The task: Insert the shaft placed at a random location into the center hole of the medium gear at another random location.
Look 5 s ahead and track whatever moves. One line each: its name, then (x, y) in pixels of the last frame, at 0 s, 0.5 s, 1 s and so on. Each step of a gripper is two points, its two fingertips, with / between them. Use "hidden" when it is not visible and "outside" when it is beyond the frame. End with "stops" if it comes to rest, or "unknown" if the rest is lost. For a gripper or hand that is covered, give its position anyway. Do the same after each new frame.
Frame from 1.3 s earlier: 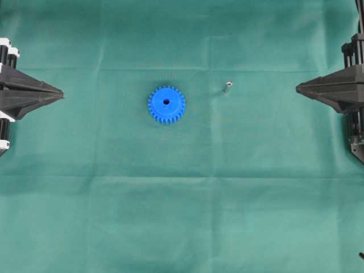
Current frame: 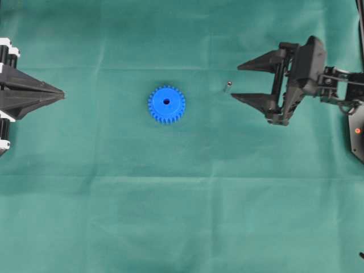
small metal shaft: (228, 88) (228, 87) (228, 87) (228, 86) (231, 79) (224, 78) (207, 82) (188, 87) (169, 92) (165, 94) (165, 92)
robot's right gripper: (230, 96)/(236, 66) (222, 99)/(229, 70) (224, 89)/(227, 78) (224, 85)/(226, 81) (229, 74)/(231, 69) (225, 75)/(227, 70) (186, 84)/(187, 79) (160, 88)/(161, 83) (160, 91)/(161, 86) (161, 94)/(161, 89) (160, 89)/(161, 83)

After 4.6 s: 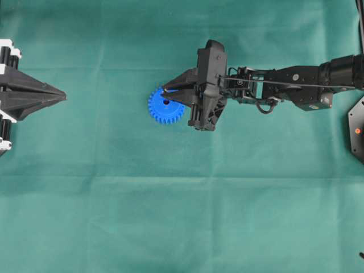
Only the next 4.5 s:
small metal shaft: (165, 94) (165, 92) (165, 95) (165, 98) (166, 100) stops
robot's right gripper: (161, 94)/(161, 89) (160, 88)/(161, 83) (161, 94)/(162, 89) (160, 98)/(160, 93) (161, 100)/(162, 95) (162, 102)/(163, 97) (160, 113)/(164, 85) (157, 107)/(161, 75) (166, 106)/(170, 73) (199, 105)/(203, 71)

